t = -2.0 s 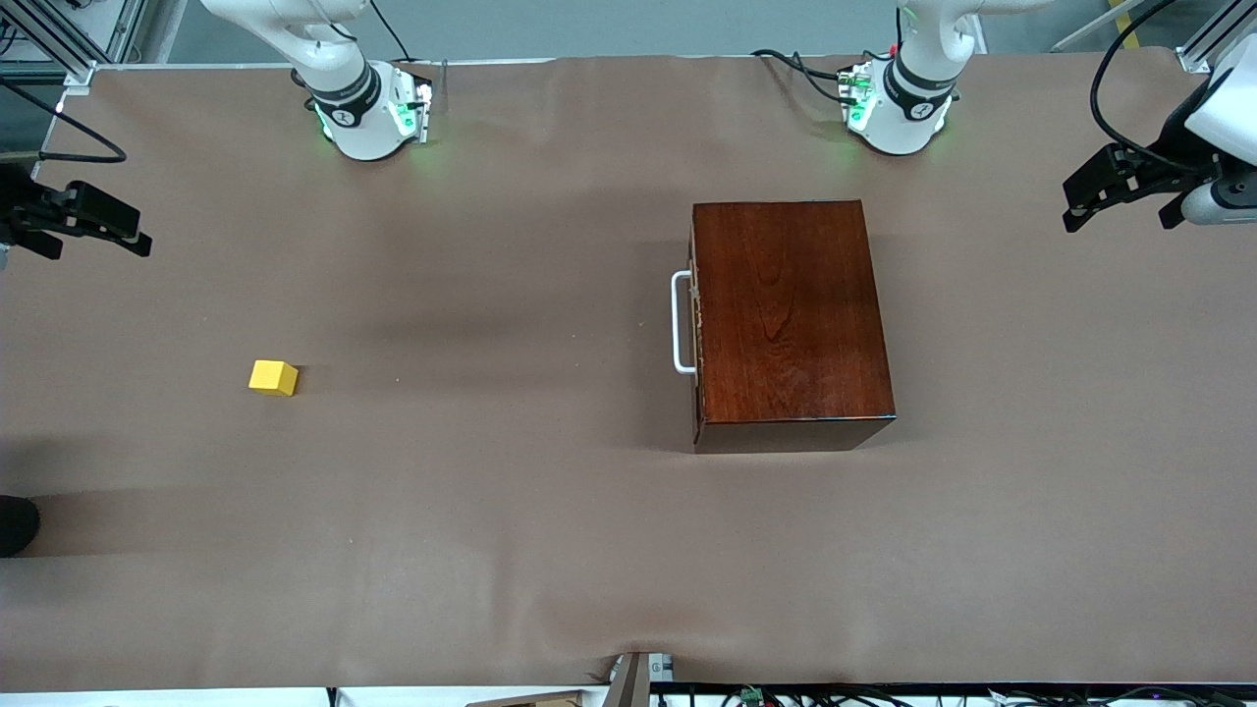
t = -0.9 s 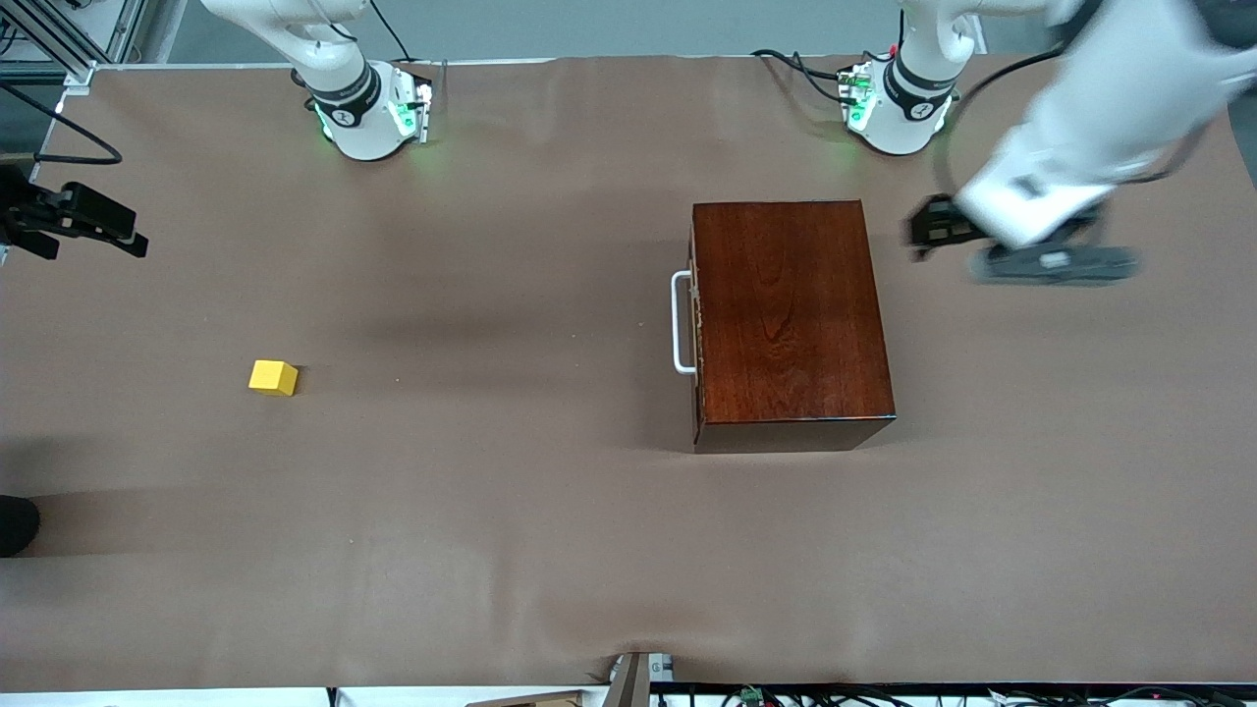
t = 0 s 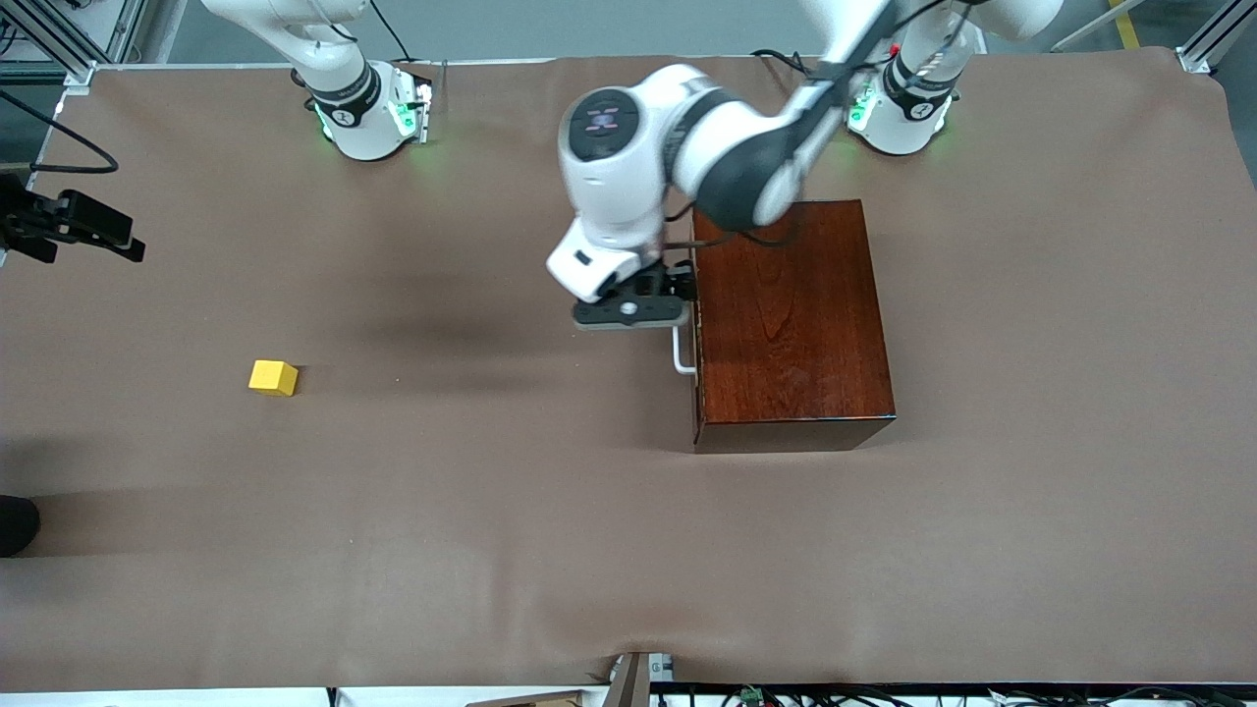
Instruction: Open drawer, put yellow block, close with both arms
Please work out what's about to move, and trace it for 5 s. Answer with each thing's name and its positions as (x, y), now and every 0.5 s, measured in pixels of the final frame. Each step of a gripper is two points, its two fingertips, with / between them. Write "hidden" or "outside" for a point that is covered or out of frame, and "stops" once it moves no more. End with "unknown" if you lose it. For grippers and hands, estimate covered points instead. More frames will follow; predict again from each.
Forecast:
wooden drawer with white handle: (774, 324) (774, 324) (774, 324) (774, 324) (774, 324) (765, 324) (751, 324) (737, 324) (726, 324) stops
robot's left gripper: (610, 313)/(674, 310) (603, 313)/(658, 307) (625, 318)/(676, 310) (630, 323)/(680, 313) (629, 332)/(679, 319) (624, 337)/(674, 322) (600, 339)/(651, 322) (587, 340)/(638, 321) (577, 341)/(628, 322) stops
robot's right gripper: (57, 252)/(138, 252) (56, 252)/(138, 252) (60, 254)/(142, 253) (83, 276)/(162, 274) (105, 307)/(179, 307) (108, 326)/(180, 328) (112, 357)/(179, 362) (139, 377)/(200, 384) (170, 387)/(227, 393) (197, 385)/(251, 391) (214, 381)/(266, 388)

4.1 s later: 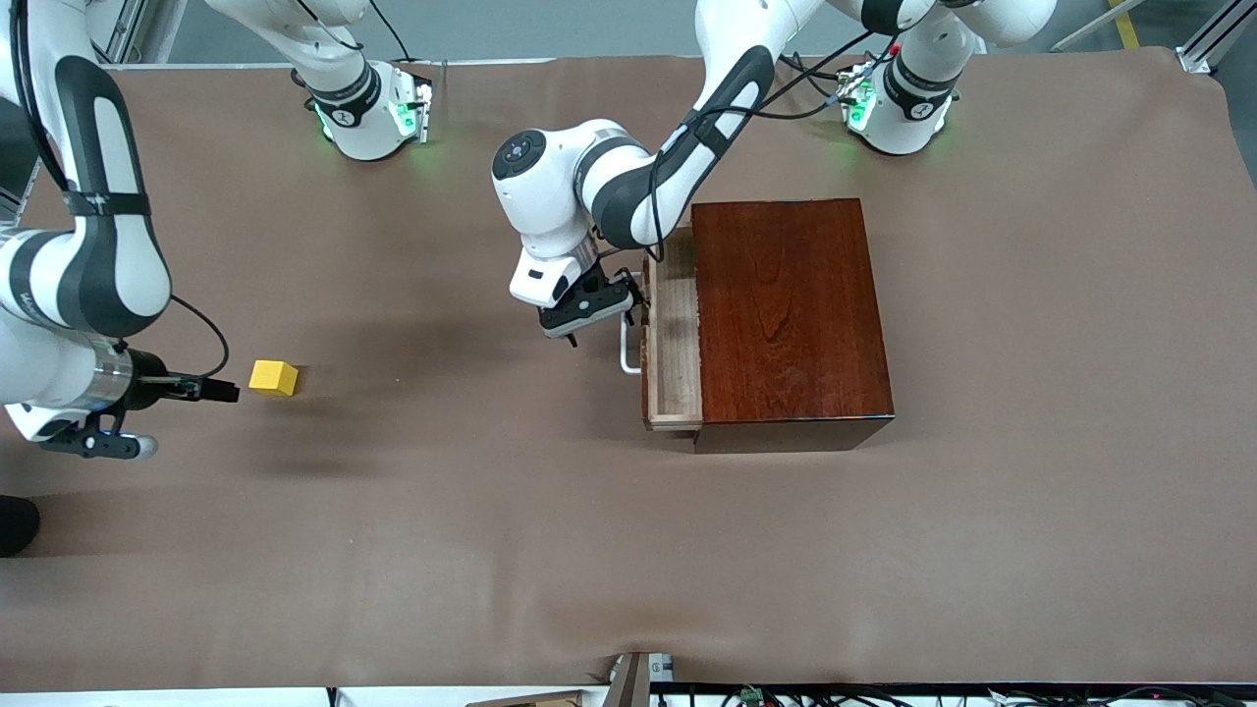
wooden drawer with white handle: (725, 324) (724, 324) (724, 324) (723, 324) (723, 324) (705, 322) (688, 320) (685, 321) (679, 322) stops
robot's left gripper: (575, 341)/(626, 322) (571, 341)/(622, 321) (571, 341)/(622, 321) (571, 341)/(622, 321) (576, 344)/(627, 323) (541, 329)/(595, 318) (536, 325)/(591, 316) (532, 324)/(586, 316) (514, 323)/(570, 317) (522, 345)/(580, 337) (520, 347)/(584, 336)
robot's right gripper: (173, 387)/(230, 393) (201, 384)/(254, 390) (216, 381)/(267, 388) (217, 384)/(267, 388) (222, 382)/(271, 386) (237, 380)/(273, 383) (244, 379)/(272, 381) (246, 377)/(274, 379) stops

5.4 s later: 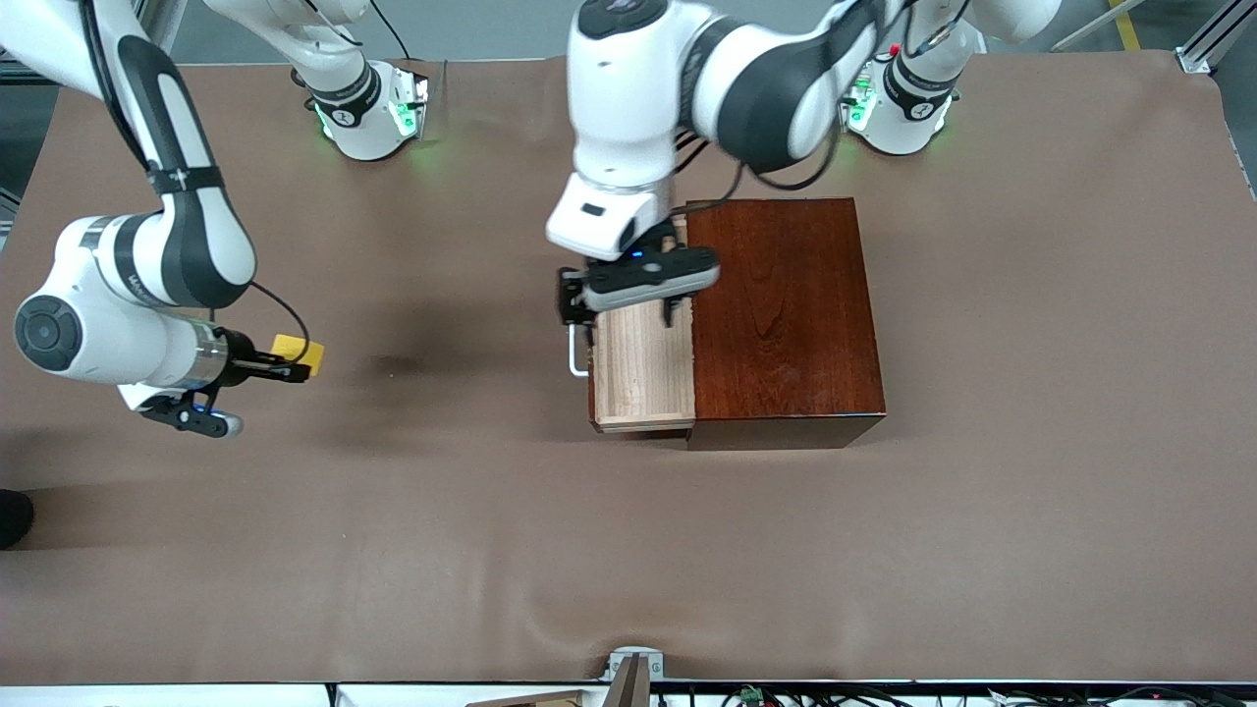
yellow block: (299, 355) (361, 334) (423, 313) (482, 297) (536, 286) (590, 276) (621, 286) (631, 295) stops
robot's left gripper: (591, 341)/(662, 325) (739, 349)/(819, 332) (889, 343)/(977, 326) (987, 318)/(1082, 302) (1095, 311)/(1194, 306) (1084, 305)/(1181, 303) (1056, 258)/(1148, 259) (1051, 235)/(1139, 236) (1038, 232)/(1124, 235) (974, 227)/(1059, 233) (837, 250)/(915, 246)
robot's right gripper: (274, 361)/(304, 370) (313, 355)/(344, 368) (385, 327)/(415, 344) (464, 293)/(491, 315) (522, 263)/(544, 292) (572, 267)/(585, 299) (607, 274)/(615, 306) (614, 286)/(621, 317) (618, 292)/(625, 323) (617, 281)/(628, 333) (610, 280)/(620, 338)

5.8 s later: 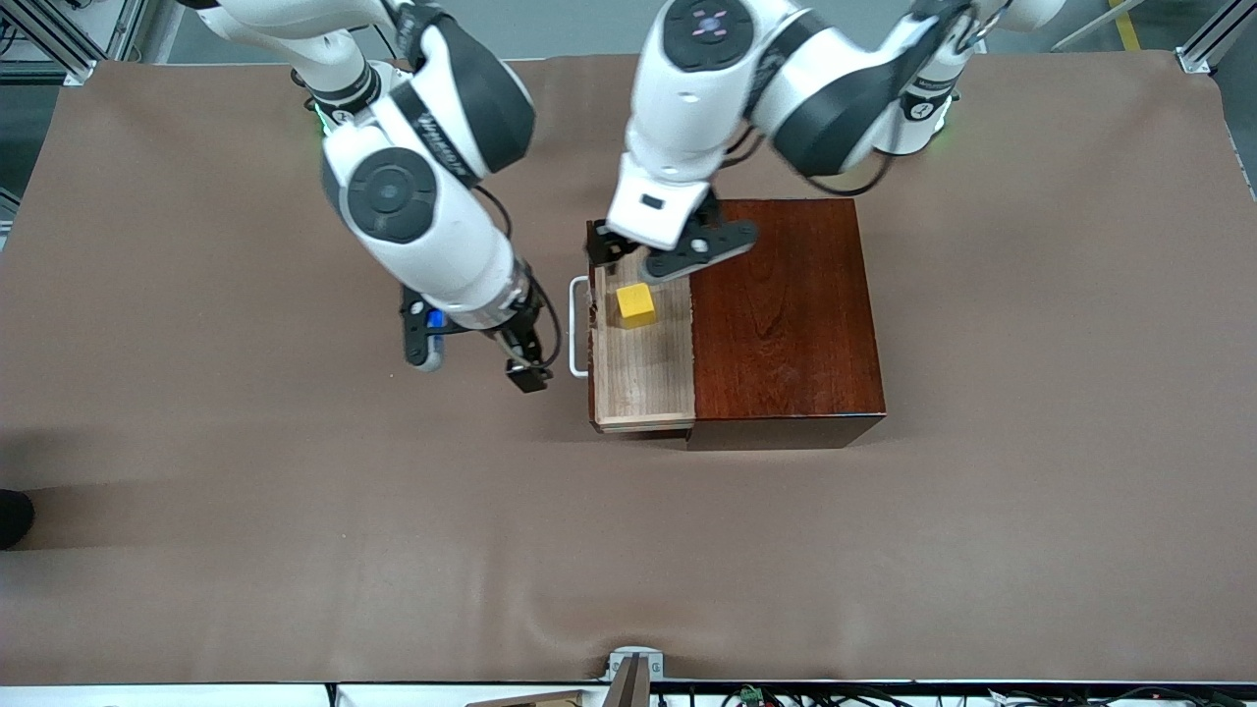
yellow block: (634, 304) (634, 304) (634, 304) (634, 304) (634, 304) (642, 302) (666, 302) hidden hidden hidden hidden
wooden drawer with white handle: (674, 324) (674, 324) (674, 324) (674, 324) (674, 324) (679, 324) (714, 324) (754, 322) (768, 320) stops
robot's left gripper: (612, 268)/(675, 245) (551, 292)/(604, 262) (514, 314)/(560, 285) (507, 342)/(549, 313) (512, 348)/(550, 317) (530, 348)/(564, 313) (572, 358)/(601, 317) (619, 360)/(643, 313) (637, 360)/(659, 311) (597, 353)/(628, 309) (617, 308)/(676, 273)
robot's right gripper: (535, 308)/(544, 373) (449, 309)/(467, 376) (375, 301)/(405, 365) (308, 292)/(355, 344) (246, 282)/(308, 318) (171, 272)/(247, 282) (108, 256)/(190, 245) (123, 247)/(204, 234) (128, 238)/(209, 225) (117, 238)/(200, 225) (107, 239)/(190, 226)

